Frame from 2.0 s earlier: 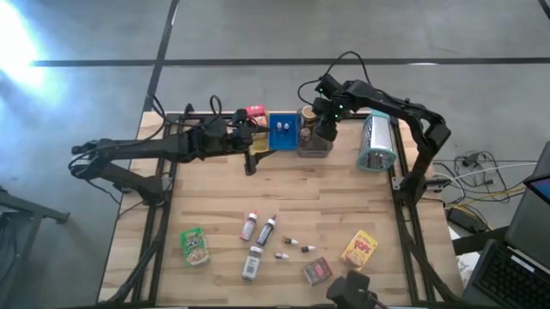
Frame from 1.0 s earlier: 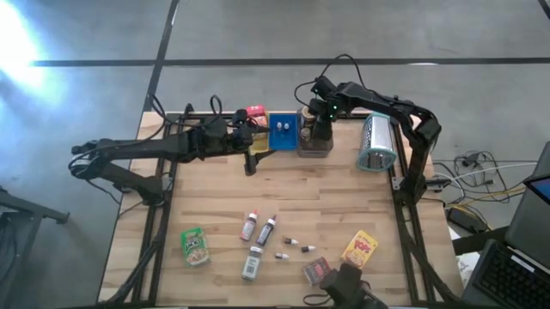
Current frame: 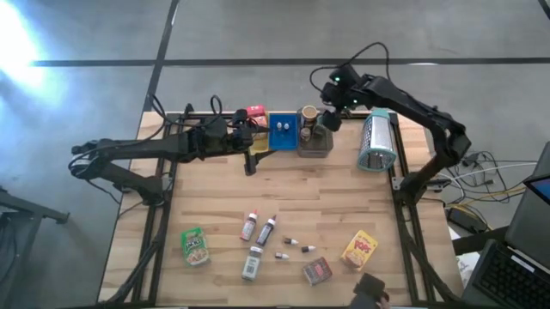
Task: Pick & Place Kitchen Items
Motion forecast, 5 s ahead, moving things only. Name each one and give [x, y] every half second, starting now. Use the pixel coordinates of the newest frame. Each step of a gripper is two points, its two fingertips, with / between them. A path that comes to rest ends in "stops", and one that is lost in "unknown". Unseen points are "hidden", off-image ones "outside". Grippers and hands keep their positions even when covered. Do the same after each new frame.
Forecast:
robot's left gripper: [272, 129]/[276, 149] [272, 129]/[276, 149] [270, 129]/[274, 148] [261, 126]/[266, 146] [246, 131]/[250, 151] [234, 131]/[240, 150] [226, 136]/[234, 151] [223, 135]/[233, 148] [219, 143]/[230, 155] [227, 166]/[239, 177] [232, 186]/[245, 197]
robot's right gripper: [322, 116]/[329, 102] [328, 108]/[335, 97] [329, 116]/[334, 106] [326, 138]/[327, 132] [326, 156]/[326, 156] [327, 162]/[327, 162] [323, 164]/[323, 164] [322, 162]/[322, 162] [324, 164]/[324, 164] [321, 158]/[321, 158] [323, 147]/[323, 147]

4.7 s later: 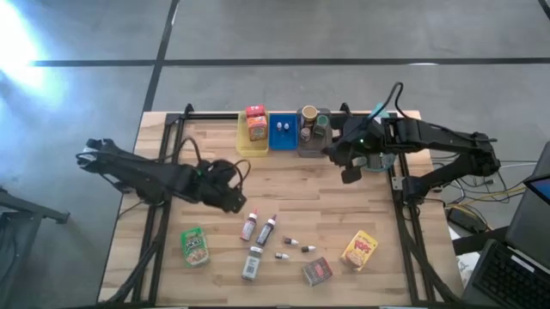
robot's left gripper: [230, 177]/[242, 188] [232, 191]/[245, 201] [232, 199]/[246, 207] [234, 207]/[247, 216] [233, 208]/[246, 217] [242, 213]/[255, 222] [244, 218]/[258, 224] [245, 214]/[258, 221] [245, 218]/[258, 224] [248, 219]/[255, 223] [259, 198]/[265, 204]

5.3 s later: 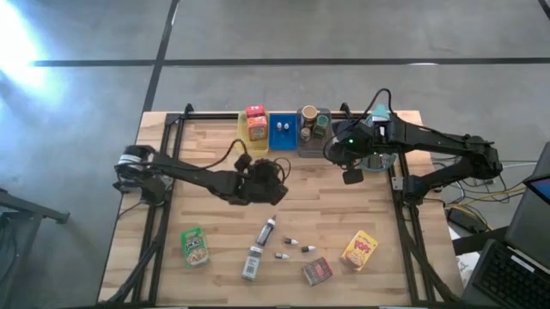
robot's left gripper: [271, 162]/[278, 168] [286, 155]/[292, 162] [286, 157]/[291, 165] [287, 160]/[292, 167] [286, 163]/[291, 169] [285, 162]/[291, 170] [284, 158]/[293, 170] [270, 157]/[278, 169] [256, 160]/[265, 172] stops
robot's right gripper: [329, 158]/[329, 158] [336, 153]/[336, 153] [335, 153]/[335, 153] [332, 152]/[332, 152] [330, 151]/[330, 151] [329, 151]/[329, 151] [329, 152]/[329, 152] [327, 153]/[327, 152] [313, 159]/[313, 148] [297, 171]/[294, 157] [288, 174]/[285, 161]

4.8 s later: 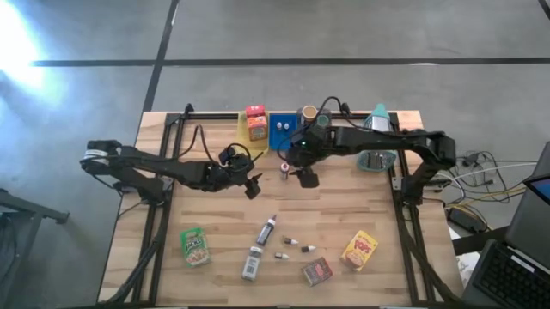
small bottle with red tip: [284, 171] [284, 171] [284, 171] [284, 171] [284, 171] [284, 171] [284, 171] [283, 169] [282, 168] [283, 158] [281, 132]
robot's right gripper: [290, 174]/[287, 161] [285, 172]/[283, 160] [286, 172]/[284, 160] [284, 173]/[283, 163] [283, 172]/[282, 163] [283, 171]/[283, 165] [283, 174]/[282, 165] [283, 173]/[282, 165] [282, 171]/[281, 165] [280, 162]/[280, 156] [280, 134]/[279, 128]

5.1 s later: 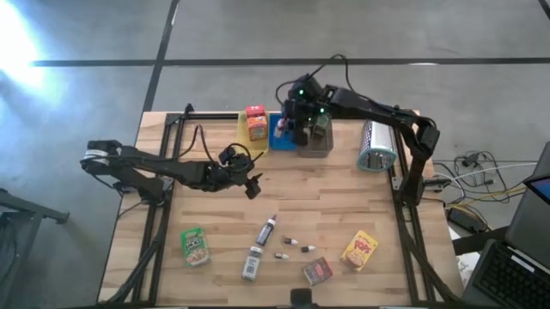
robot's right gripper: [280, 129]/[279, 124] [280, 126]/[280, 121] [280, 129]/[280, 124] [280, 132]/[280, 123] [279, 129]/[280, 119] [286, 119]/[285, 111] [295, 124]/[295, 121] [298, 138]/[298, 138] [311, 163]/[311, 163] [335, 174]/[335, 174] [332, 205]/[332, 205]

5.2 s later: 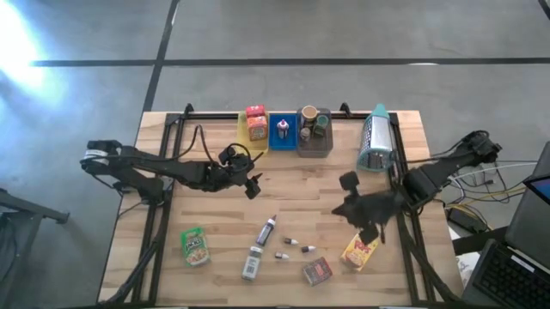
robot's right gripper: [333, 213]/[333, 213] [337, 222]/[336, 221] [337, 246]/[328, 229] [329, 268]/[319, 245] [335, 281]/[323, 261] [327, 280]/[317, 256] [326, 277]/[317, 253] [330, 277]/[321, 253] [335, 275]/[323, 252] stops

